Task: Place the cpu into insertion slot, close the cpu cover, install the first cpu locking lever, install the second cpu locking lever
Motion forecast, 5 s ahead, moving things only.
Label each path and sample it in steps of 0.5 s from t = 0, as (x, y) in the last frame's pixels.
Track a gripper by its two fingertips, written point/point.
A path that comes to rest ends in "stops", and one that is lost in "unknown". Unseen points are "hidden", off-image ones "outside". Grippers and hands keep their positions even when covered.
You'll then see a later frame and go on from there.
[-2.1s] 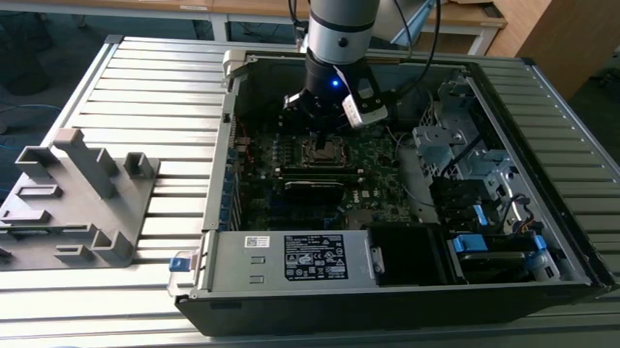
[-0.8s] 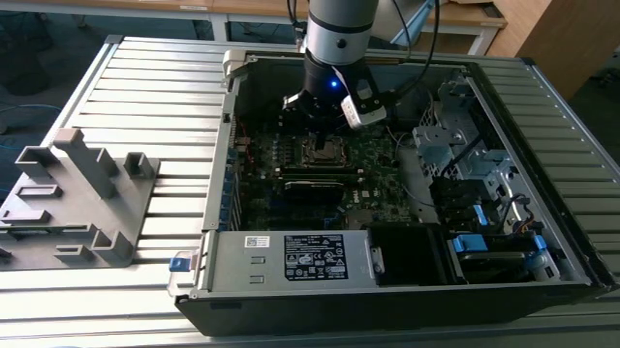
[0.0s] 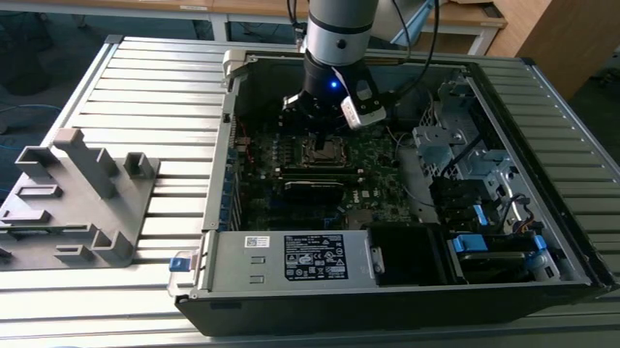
gripper: (323, 149)/(322, 149) (322, 150)/(322, 150) (320, 152)/(319, 152) (318, 155)/(317, 155) (317, 159)/(317, 159) (316, 162)/(315, 162) (314, 165)/(314, 165) stops

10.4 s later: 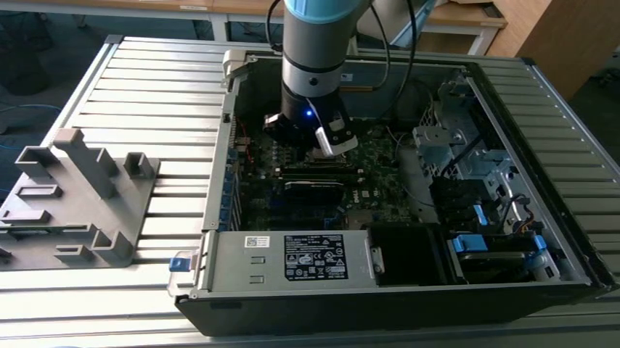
metal cpu socket cover: (300, 150) (310, 150) (316, 150) (320, 151) stops
gripper: (306, 159)/(306, 159) (311, 159)/(310, 159) (316, 159)/(316, 159) (319, 158)/(319, 158) (322, 157)/(322, 157) (322, 151)/(321, 151) (323, 148)/(323, 148) (327, 147)/(327, 147) stops

